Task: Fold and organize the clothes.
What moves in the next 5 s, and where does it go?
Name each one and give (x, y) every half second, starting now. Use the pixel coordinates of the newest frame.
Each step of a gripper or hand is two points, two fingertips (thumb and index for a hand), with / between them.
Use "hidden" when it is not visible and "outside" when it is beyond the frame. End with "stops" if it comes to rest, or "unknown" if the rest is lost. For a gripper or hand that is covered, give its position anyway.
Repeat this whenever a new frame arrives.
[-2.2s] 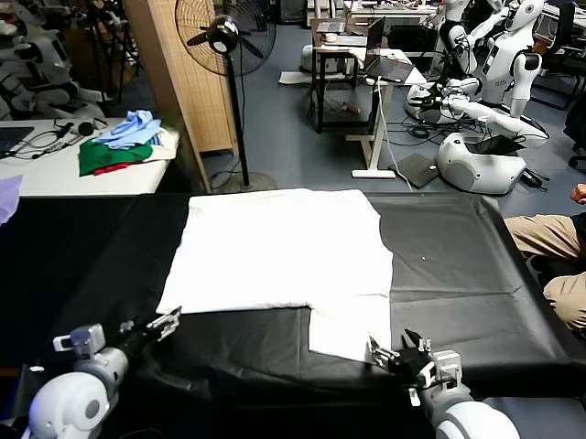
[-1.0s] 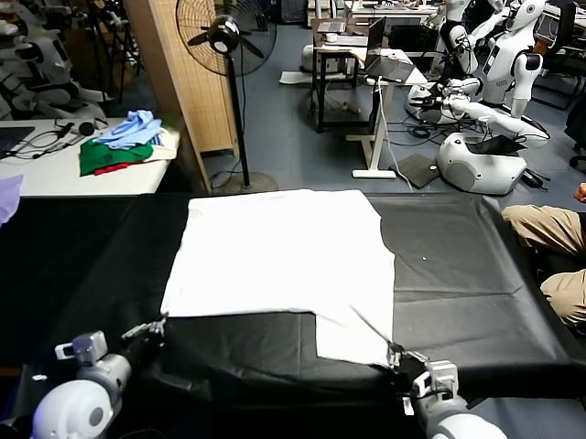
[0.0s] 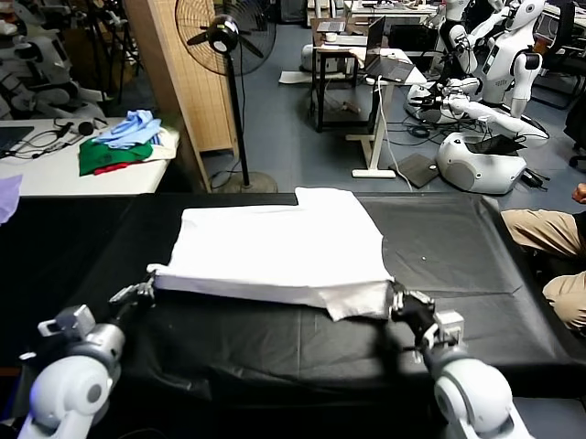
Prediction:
white T-shirt: (286, 252) (285, 247) (285, 247) (285, 248) (285, 248) (287, 266) (288, 283) (283, 294) stops
human hand on the left: (580, 202)/(572, 197) (573, 202)/(565, 197) (566, 201)/(556, 197) outside outside outside (506, 224)/(500, 216) (508, 224)/(500, 216) (524, 227)/(508, 219) (551, 230)/(533, 227) (553, 230)/(540, 226)
robot's left gripper: (160, 278)/(163, 277) (169, 267)/(172, 267) (161, 264)/(189, 263) (156, 282)/(187, 280) (166, 292)/(175, 291) (170, 305)/(173, 305) (158, 344)/(162, 344) (130, 351)/(162, 352) (137, 280)/(173, 277) (154, 257)/(185, 254) (160, 258)/(190, 255)
robot's right gripper: (388, 266)/(386, 267) (377, 257)/(374, 258) (395, 262)/(364, 273) (390, 289)/(359, 299) (377, 297)/(373, 298) (393, 316)/(390, 316) (398, 336)/(394, 337) (417, 330)/(380, 341) (401, 245)/(369, 251) (374, 212)/(347, 217) (361, 214)/(335, 219)

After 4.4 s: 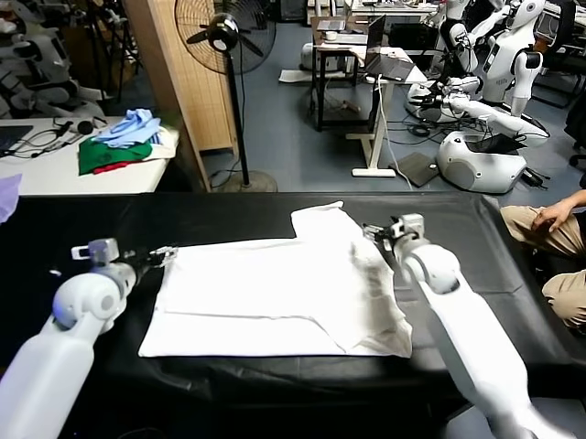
white T-shirt: (283, 294) (283, 294) (284, 294) (282, 294) (279, 296) (275, 307) (277, 312) (277, 312) (277, 312) (277, 311) (276, 304)
human hand on the left: (550, 230)/(532, 228) (552, 230)/(539, 226) (554, 230)/(545, 224) stops
robot's left gripper: (150, 255)/(181, 252) (159, 257)/(189, 254) (173, 259)/(183, 257) (179, 249)/(182, 249) (170, 254)/(173, 254) (162, 272)/(165, 272) (158, 305)/(161, 305) (148, 300)/(181, 303) (160, 282)/(191, 280) (171, 291)/(176, 290) (167, 273)/(169, 273)
robot's right gripper: (382, 214)/(354, 219) (362, 213)/(336, 219) (350, 219)/(339, 221) (348, 209)/(345, 209) (363, 239)/(361, 240) (370, 275)/(368, 276) (373, 296)/(369, 298) (407, 268)/(374, 278) (390, 256)/(359, 265) (378, 264)/(366, 267) (380, 273)/(377, 273)

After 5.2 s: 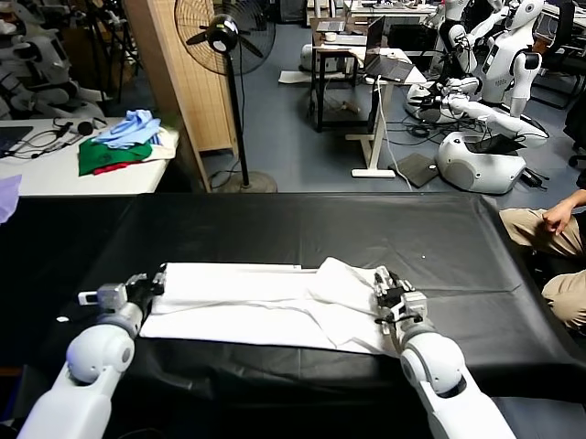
white T-shirt: (276, 305) (276, 305) (277, 305) (277, 305) (270, 305) (255, 303) (239, 302) (232, 301) (236, 301) (240, 301) (242, 301)
robot's left gripper: (163, 271)/(172, 271) (143, 284)/(174, 277) (134, 275)/(164, 264) (152, 301)/(182, 292) (173, 307)/(176, 306) (100, 281)/(105, 282) (159, 292)/(163, 293) (255, 286)/(259, 286) (277, 289)/(280, 289) (269, 273)/(298, 267) (195, 274)/(228, 271)
robot's right gripper: (388, 271)/(371, 273) (406, 268)/(372, 273) (409, 272)/(375, 277) (408, 272)/(374, 278) (406, 273)/(372, 278) (405, 276)/(370, 281) (409, 282)/(374, 287) (409, 286)/(374, 290) (404, 284)/(369, 288) (361, 276)/(329, 287) (279, 270)/(252, 294)

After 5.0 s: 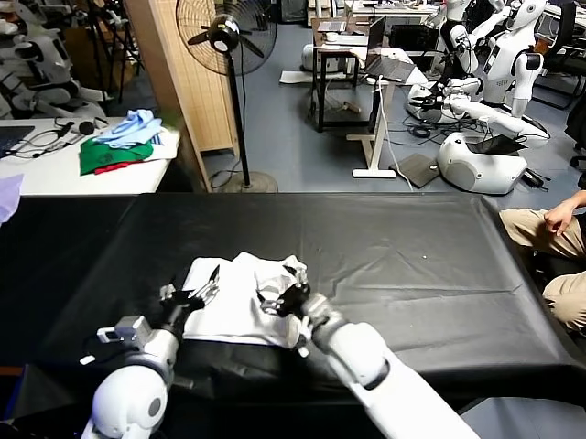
white T-shirt: (242, 301) (240, 301) (239, 301) (239, 301) (223, 297) (203, 292) (189, 287) (174, 283) (223, 288) (225, 292) (246, 289)
robot's left gripper: (195, 274)/(228, 271) (189, 279)/(222, 276) (176, 284)/(203, 274) (181, 299)/(200, 284) (195, 295)/(197, 293) (153, 276)/(157, 276) (89, 248)/(93, 249) (200, 272)/(203, 273) (260, 256)/(286, 266) (234, 254)/(270, 265) (222, 258)/(259, 268)
robot's right gripper: (279, 270)/(252, 294) (306, 249)/(277, 268) (343, 255)/(310, 268) (344, 258)/(310, 271) (349, 261)/(314, 273) (367, 271)/(331, 281) (371, 273)/(336, 283) (374, 284)/(338, 293) (347, 290)/(312, 300) (291, 296)/(259, 301) (269, 294)/(263, 295)

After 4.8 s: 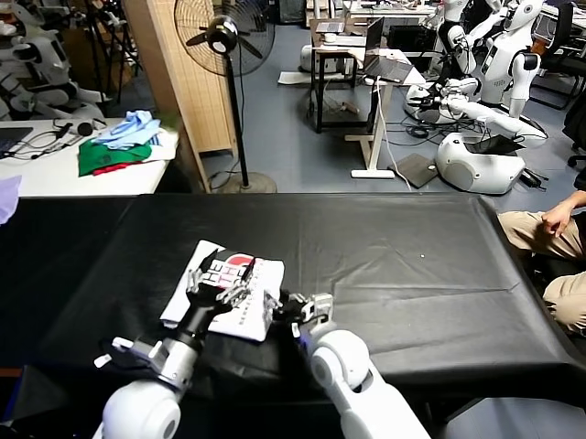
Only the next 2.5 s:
white T-shirt: (225, 292) (276, 285) (327, 278) (337, 277) stops
human hand on the left: (555, 235)/(546, 230) (556, 235)/(547, 230) (557, 236)/(547, 230) (563, 225)/(551, 219) (577, 205)/(565, 200) (583, 199)/(575, 196)
robot's left gripper: (225, 257)/(262, 267) (218, 259)/(254, 267) (214, 258)/(251, 267) (201, 266)/(238, 273) (172, 297)/(210, 301) (138, 345)/(178, 343)
robot's right gripper: (276, 296)/(256, 300) (290, 283)/(287, 284) (385, 268)/(381, 270) (416, 255)/(382, 268) (425, 284)/(385, 292) (433, 338)/(390, 343)

